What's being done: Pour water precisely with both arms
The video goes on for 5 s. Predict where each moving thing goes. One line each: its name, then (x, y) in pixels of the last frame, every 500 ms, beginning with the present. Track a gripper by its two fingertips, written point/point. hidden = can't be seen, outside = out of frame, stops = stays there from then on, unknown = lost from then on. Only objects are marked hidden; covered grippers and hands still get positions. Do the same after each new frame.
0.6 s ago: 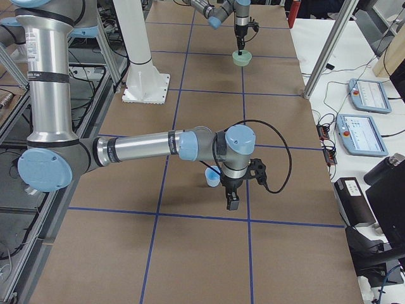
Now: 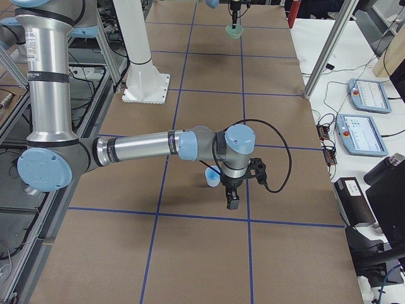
light green bowl: (234, 32) (231, 32) (227, 32) (224, 32) (222, 37) stops
robot's left gripper: (233, 29)/(233, 29) (225, 22)/(225, 22) (223, 24)/(223, 24) (222, 31)/(222, 31) (221, 36)/(221, 37) (221, 33)/(222, 37) (230, 17)/(230, 22) outside outside stops
robot's right gripper: (226, 186)/(230, 207) (226, 182)/(231, 203) (226, 181)/(231, 202) (226, 181)/(231, 202) (226, 181)/(231, 202) (226, 181)/(231, 202) (225, 182)/(230, 203) (221, 185)/(225, 206) (216, 189)/(218, 211) stops

